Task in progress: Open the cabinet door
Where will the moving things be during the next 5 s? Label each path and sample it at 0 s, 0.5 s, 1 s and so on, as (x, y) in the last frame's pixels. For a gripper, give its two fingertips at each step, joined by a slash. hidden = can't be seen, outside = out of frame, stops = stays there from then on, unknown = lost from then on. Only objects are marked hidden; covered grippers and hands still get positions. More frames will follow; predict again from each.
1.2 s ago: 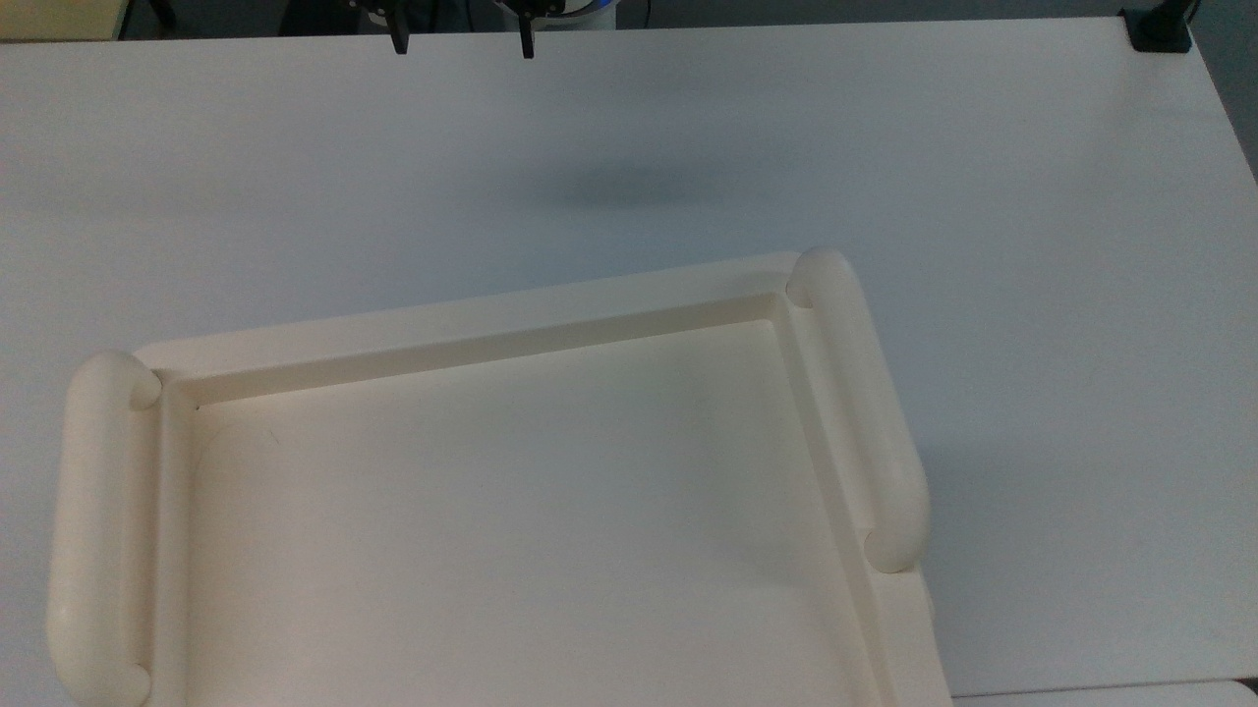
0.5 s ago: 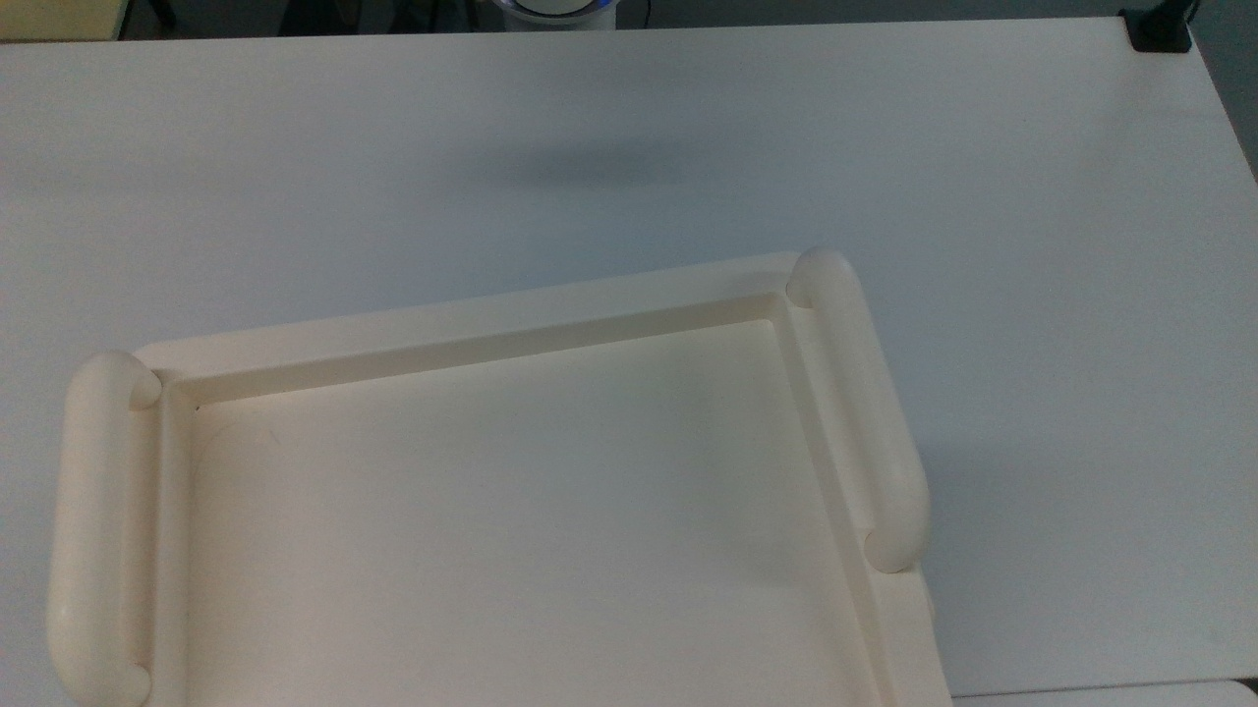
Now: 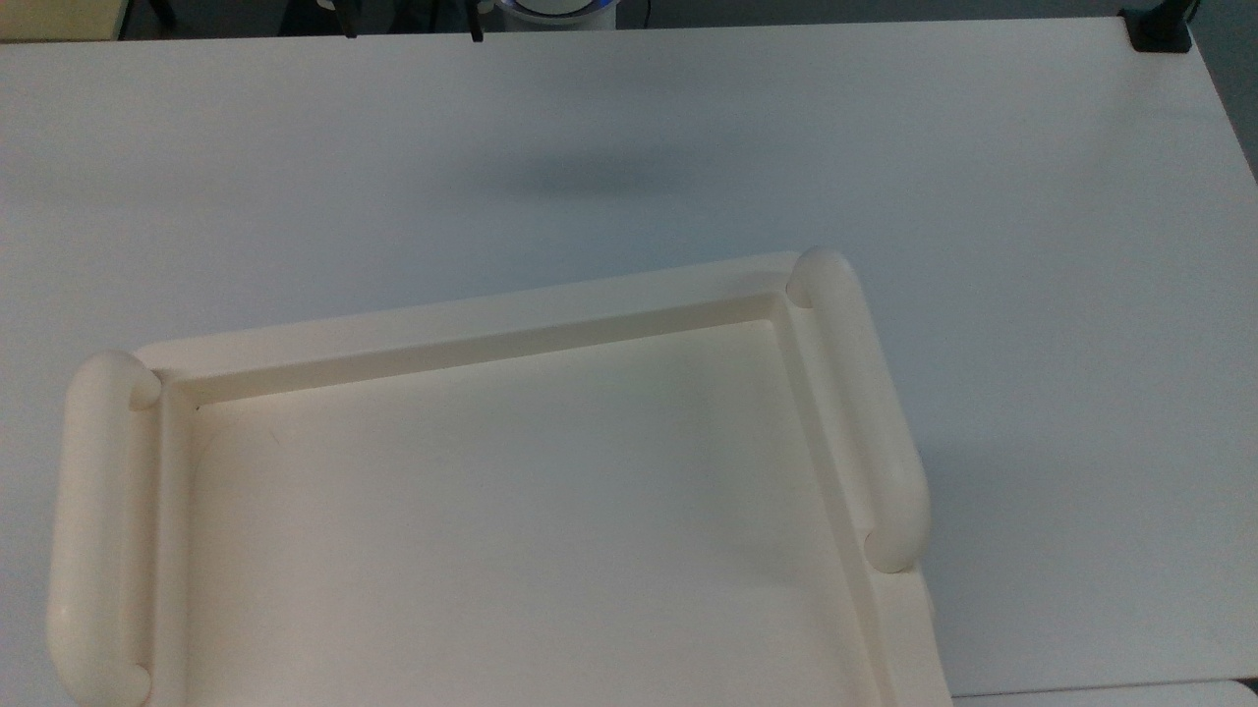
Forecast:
cream cabinet door: hidden hidden hidden hidden hidden hidden hidden (466, 322) (399, 273) (312, 233) (258, 229)
cream cabinet with top handles: (503, 538) (503, 538) (503, 538) (503, 538) (502, 541) (501, 544) (498, 542) (490, 540) (470, 548) stops
gripper: (364, 35)/(478, 39) (441, 159)/(565, 150) (574, 253)/(703, 236) (629, 332)/(755, 323) (667, 348)/(750, 343) (674, 363)/(705, 362) (669, 354)/(700, 353) (611, 238)/(637, 236) (466, 155)/(496, 149) (223, 86)/(319, 73) outside

